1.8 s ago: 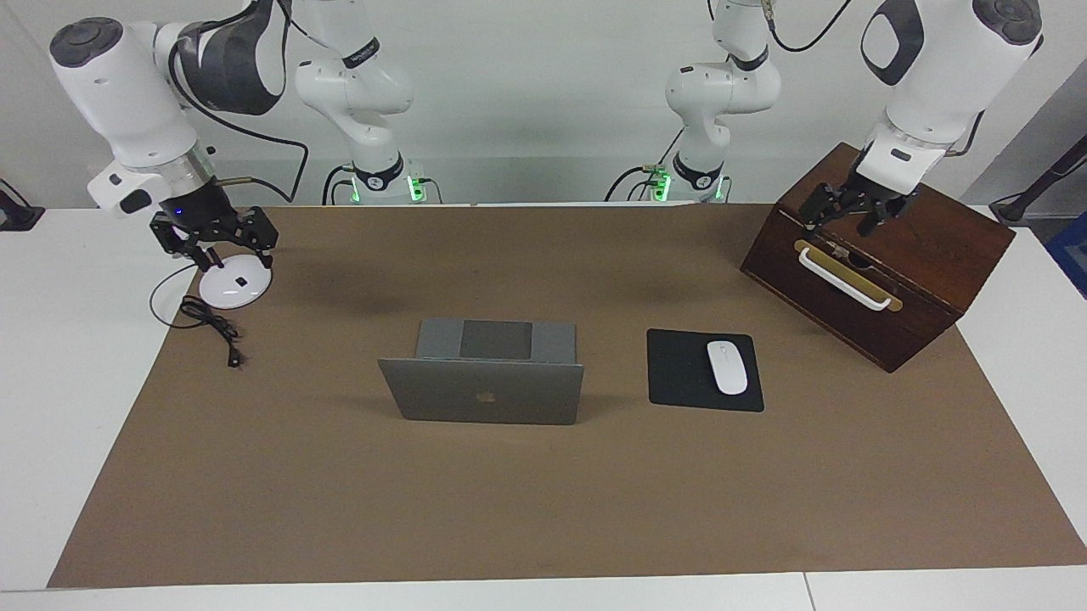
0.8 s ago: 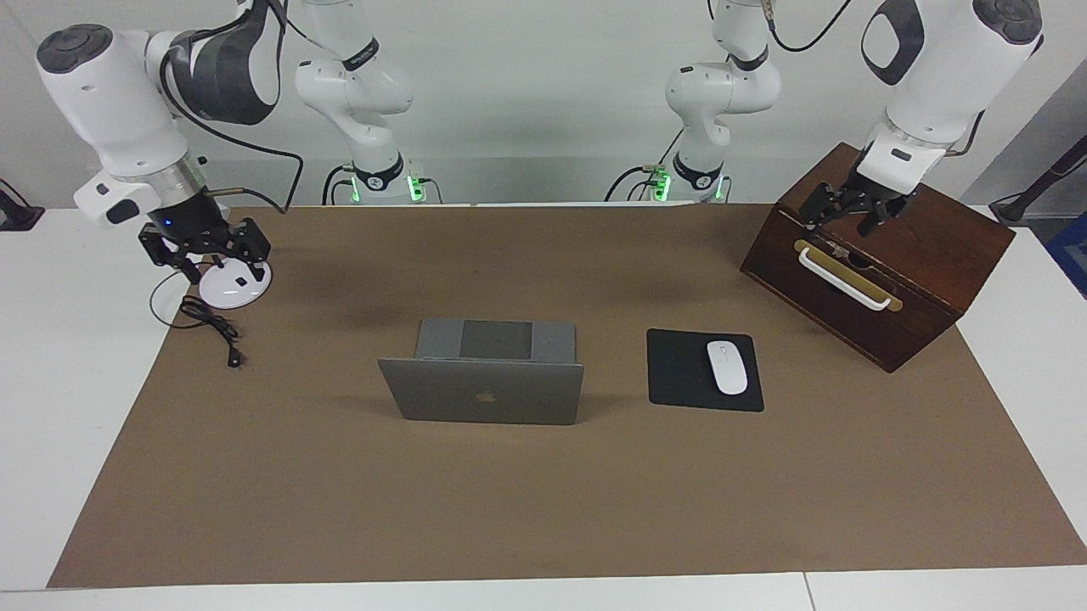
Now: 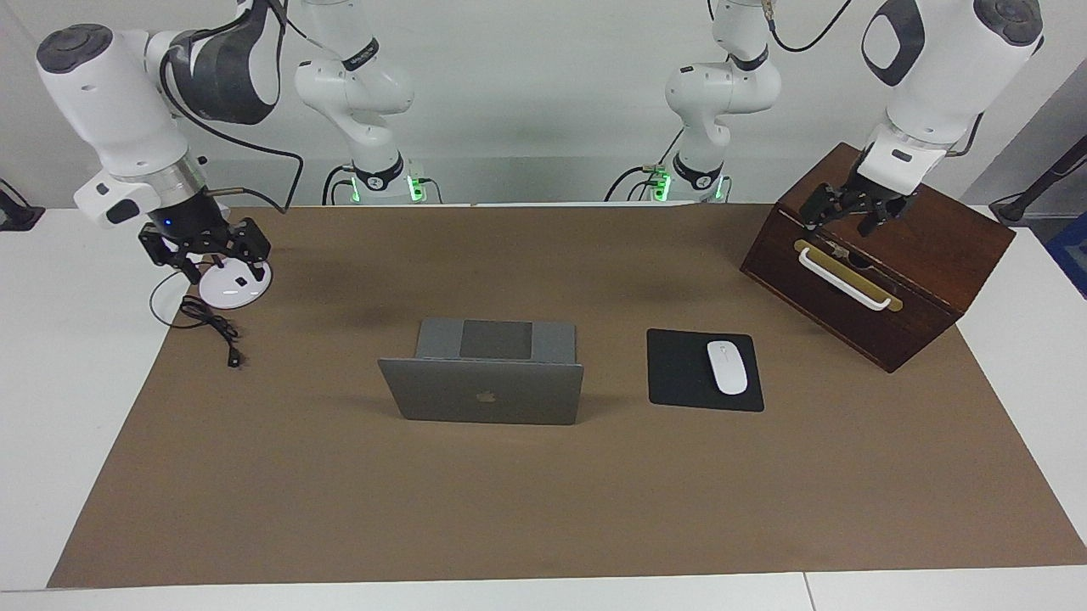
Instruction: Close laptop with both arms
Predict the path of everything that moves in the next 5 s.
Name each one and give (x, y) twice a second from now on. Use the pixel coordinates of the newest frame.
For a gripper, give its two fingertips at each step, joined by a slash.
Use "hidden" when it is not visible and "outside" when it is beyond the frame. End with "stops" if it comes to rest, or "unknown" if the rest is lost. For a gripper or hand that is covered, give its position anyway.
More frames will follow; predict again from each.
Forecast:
robot's left gripper: (811, 235)/(862, 231) (807, 235)/(858, 231) (790, 232)/(843, 229) (778, 232)/(816, 228) (790, 232)/(791, 232) (792, 245)/(792, 245) (769, 267)/(769, 267) (686, 268)/(686, 268) (629, 269)/(630, 269) (593, 288)/(594, 288) (582, 300)/(582, 300)
robot's right gripper: (199, 281)/(258, 278) (218, 286)/(244, 285) (228, 301)/(229, 300) (234, 349)/(235, 349) (283, 392)/(283, 392) (323, 389)/(323, 389) (364, 383)/(364, 383) (384, 378)/(385, 378) (415, 366)/(415, 366) (410, 365)/(411, 366) (395, 366)/(395, 366)

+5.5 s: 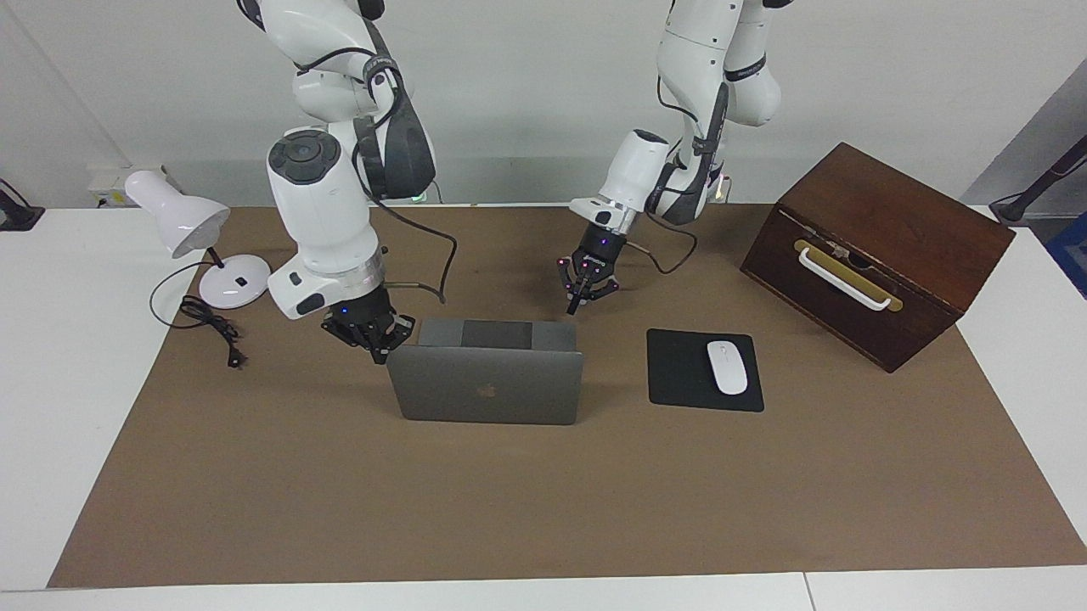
robot's right gripper: (381, 360)/(381, 360) (360, 337)/(361, 337) (444, 325)/(444, 325) (481, 333)/(481, 333) (458, 374)/(458, 374) (459, 398)/(460, 398) (457, 395)/(457, 395) (462, 373)/(462, 373) (463, 366)/(464, 366) (463, 372)/(464, 372) (478, 359)/(478, 359)

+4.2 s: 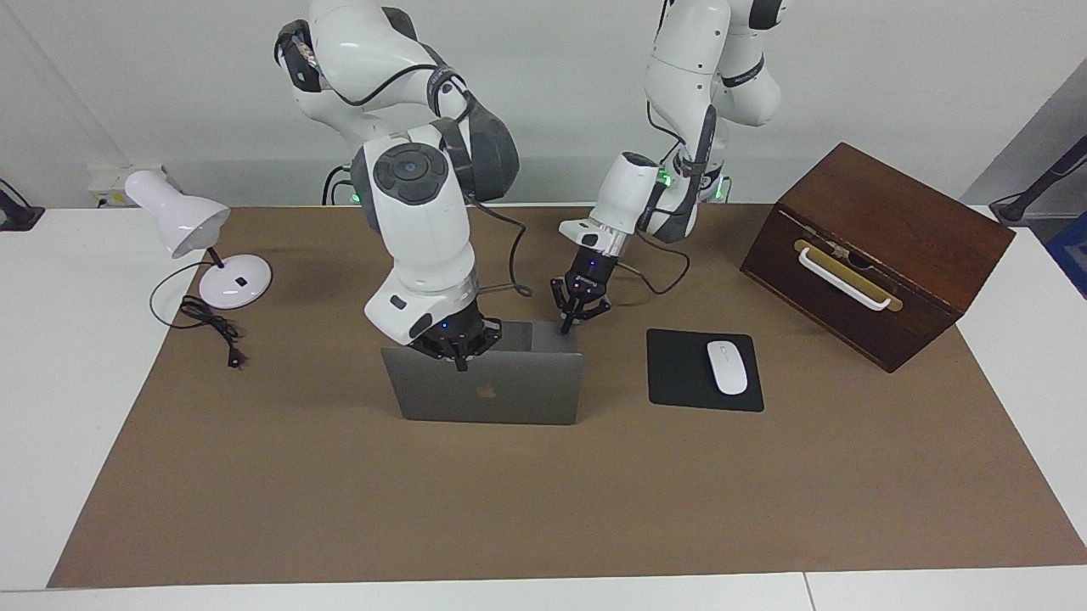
robot's left gripper: (564, 334)/(564, 334) (564, 334)/(564, 334) (564, 333)/(564, 334) (564, 333)/(564, 334) (563, 333)/(564, 333) (563, 333)/(564, 333) (563, 333)/(564, 333) (564, 333)/(564, 334) (562, 329)/(563, 329) (564, 318)/(564, 318) (579, 283)/(580, 283)
robot's right gripper: (461, 367)/(462, 367) (468, 378)/(469, 378) (459, 349)/(459, 349) (466, 362)/(467, 362) (472, 369)/(472, 369) (472, 373)/(472, 373) (415, 353)/(416, 353) (308, 346)/(308, 346) (260, 356)/(260, 356) stops

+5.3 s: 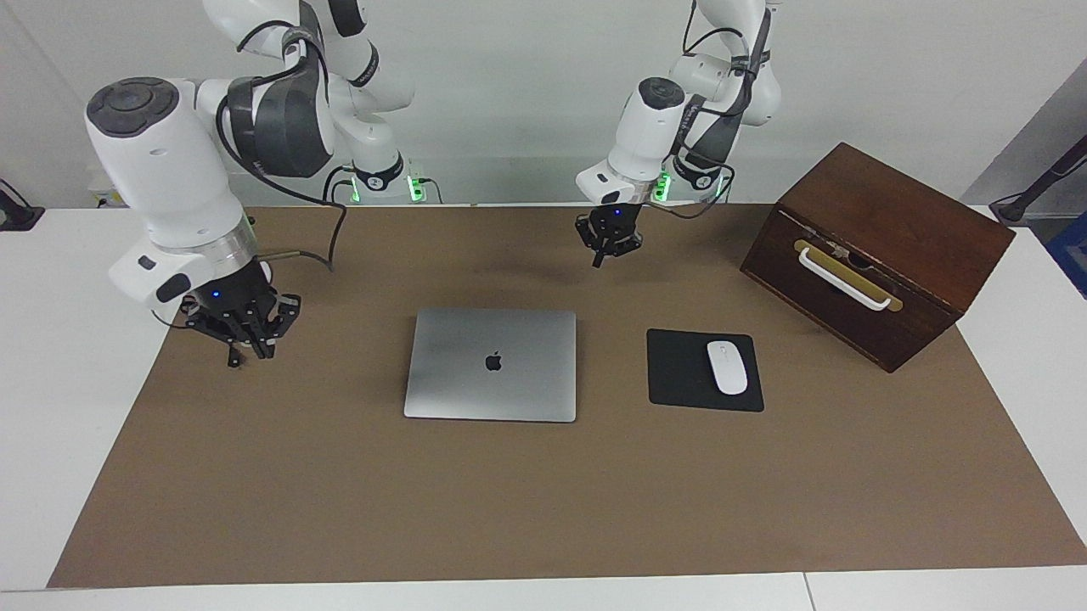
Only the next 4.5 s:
robot's left gripper: (595, 266)/(595, 266) (652, 255)/(653, 255) (707, 253)/(732, 254) (756, 254)/(805, 248) (805, 258)/(855, 249) (804, 258)/(857, 254) (822, 243)/(876, 238) (821, 245)/(875, 240) stops
robot's right gripper: (264, 354)/(267, 354) (222, 271)/(279, 269) (192, 193)/(260, 193) (193, 198)/(258, 199) (198, 211)/(262, 211) (194, 219)/(258, 220) (186, 225)/(250, 225) (184, 241)/(248, 242) (185, 231)/(248, 232) (198, 233)/(261, 232)

